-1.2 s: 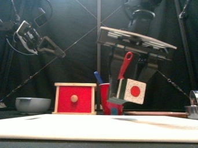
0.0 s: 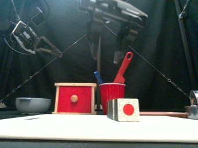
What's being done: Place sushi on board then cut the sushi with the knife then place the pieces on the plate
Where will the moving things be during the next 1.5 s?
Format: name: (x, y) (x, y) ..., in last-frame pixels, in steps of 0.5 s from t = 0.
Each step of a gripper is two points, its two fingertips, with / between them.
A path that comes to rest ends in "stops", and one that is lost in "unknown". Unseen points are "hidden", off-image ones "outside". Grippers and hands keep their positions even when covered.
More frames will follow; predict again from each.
left gripper: (62, 57)/(61, 55) (58, 55)/(58, 53) (56, 55)/(55, 52) (56, 57)/(55, 55)
right gripper: (95, 60)/(116, 63) (104, 59)/(116, 59) (114, 60)/(117, 58) (123, 69)/(124, 68)

